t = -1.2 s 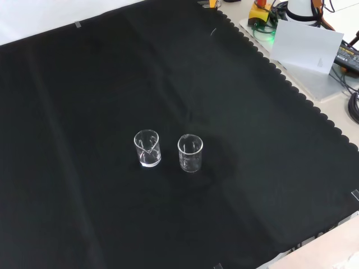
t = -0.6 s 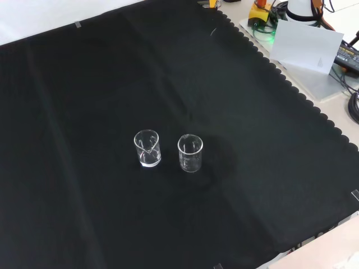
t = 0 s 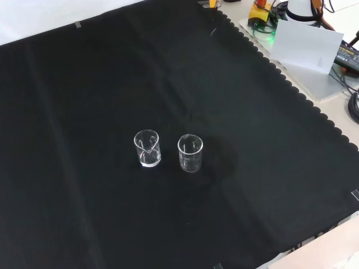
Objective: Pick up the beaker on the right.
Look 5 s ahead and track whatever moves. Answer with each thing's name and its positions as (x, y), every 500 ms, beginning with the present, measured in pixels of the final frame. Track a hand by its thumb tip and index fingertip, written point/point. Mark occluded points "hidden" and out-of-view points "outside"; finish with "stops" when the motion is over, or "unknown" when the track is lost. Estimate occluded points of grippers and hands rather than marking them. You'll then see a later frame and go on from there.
white robot hand: outside outside (178, 6)/(136, 0) (163, 43)/(123, 34) (155, 66)/(114, 60) (150, 91)/(109, 89) (153, 105)/(113, 108) (157, 114)/(117, 121) (160, 119)/(120, 129) (161, 125)/(122, 135) (162, 131)/(123, 141)

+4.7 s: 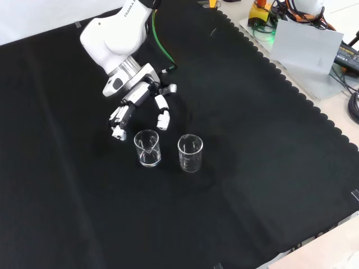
clear glass beaker: (148, 148) (148, 148) (148, 148) (148, 148) (148, 148) (148, 148) (148, 148) (148, 148) (149, 147) (149, 147) (142, 136)
white robot hand: (162, 127)/(122, 137) (162, 132)/(123, 143) (162, 136)/(124, 147) (163, 139)/(124, 151) (163, 141)/(126, 153) (164, 142)/(128, 156) (164, 144)/(128, 158) (164, 146)/(129, 160) (165, 148)/(137, 160) (167, 150)/(138, 159) (160, 139)/(130, 147)

